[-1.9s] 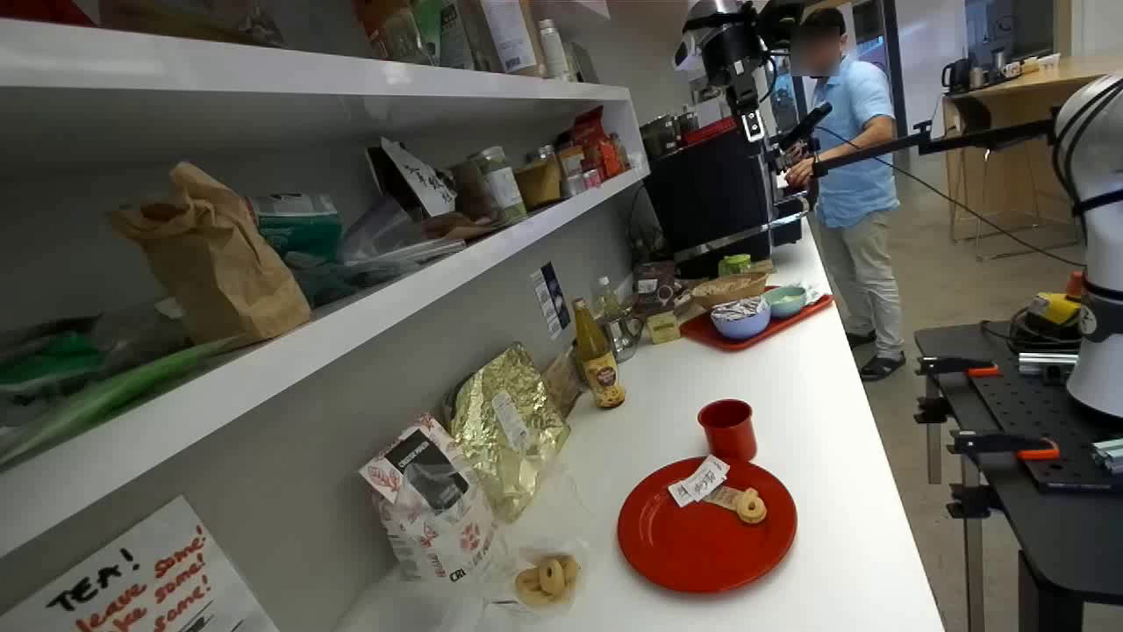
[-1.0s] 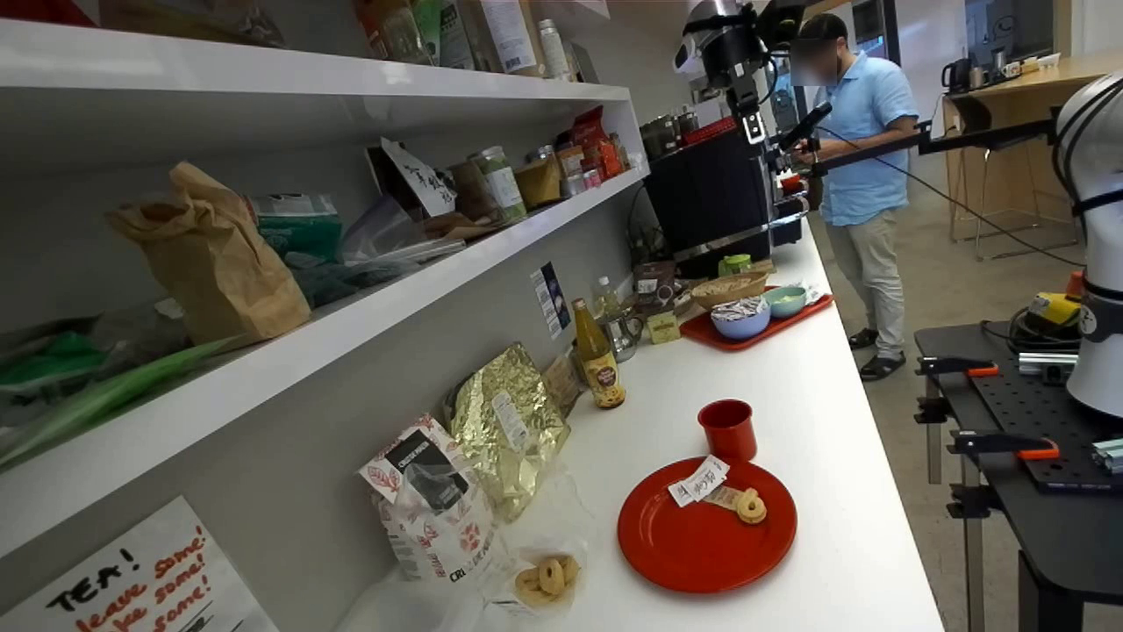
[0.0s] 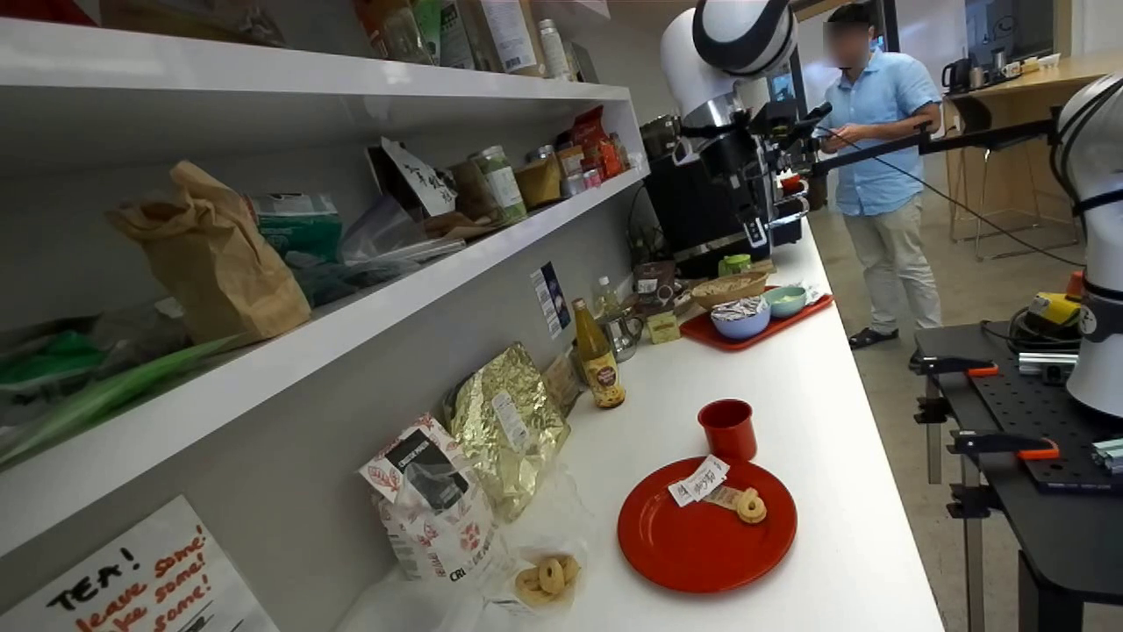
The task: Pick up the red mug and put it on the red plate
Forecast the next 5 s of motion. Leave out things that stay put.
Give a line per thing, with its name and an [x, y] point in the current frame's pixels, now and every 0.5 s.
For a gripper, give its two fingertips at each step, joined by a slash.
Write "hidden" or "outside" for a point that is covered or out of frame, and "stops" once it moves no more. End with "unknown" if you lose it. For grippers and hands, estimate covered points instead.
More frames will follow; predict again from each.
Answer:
gripper: [762, 242]/[760, 246] [762, 275]/[749, 291] [763, 274]/[749, 290] [739, 270]/[719, 285] [745, 320]/[725, 341] [763, 357]/[741, 383] [757, 369]/[731, 397] [754, 376]/[726, 405] [749, 378]/[721, 406] [754, 387]/[727, 416] [755, 403]/[741, 419]

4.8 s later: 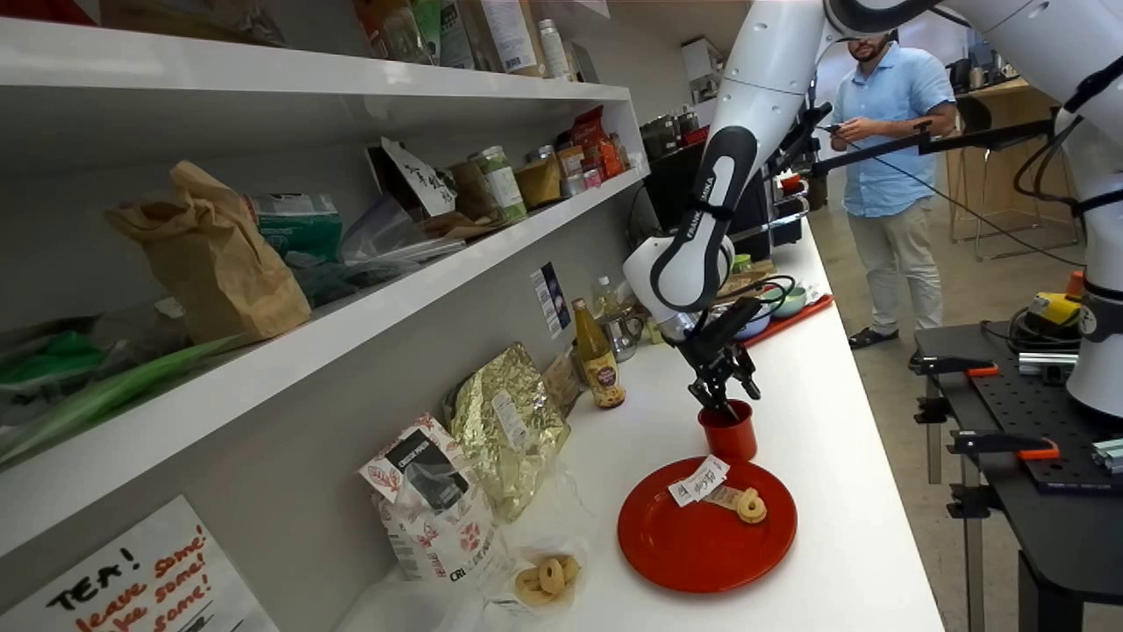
red mug: [728, 430] [727, 428] [726, 427] [700, 402] [693, 420] [697, 460] [700, 500] [697, 515] stops
gripper: [756, 398]/[736, 420] [750, 410]/[746, 415] [745, 409]/[743, 411] [720, 385]/[718, 387] [693, 385]/[691, 387] [687, 423]/[685, 426] [711, 471]/[710, 475] [718, 500]/[717, 504] [706, 494]/[704, 498] [705, 488]/[703, 491] [705, 485]/[703, 489]

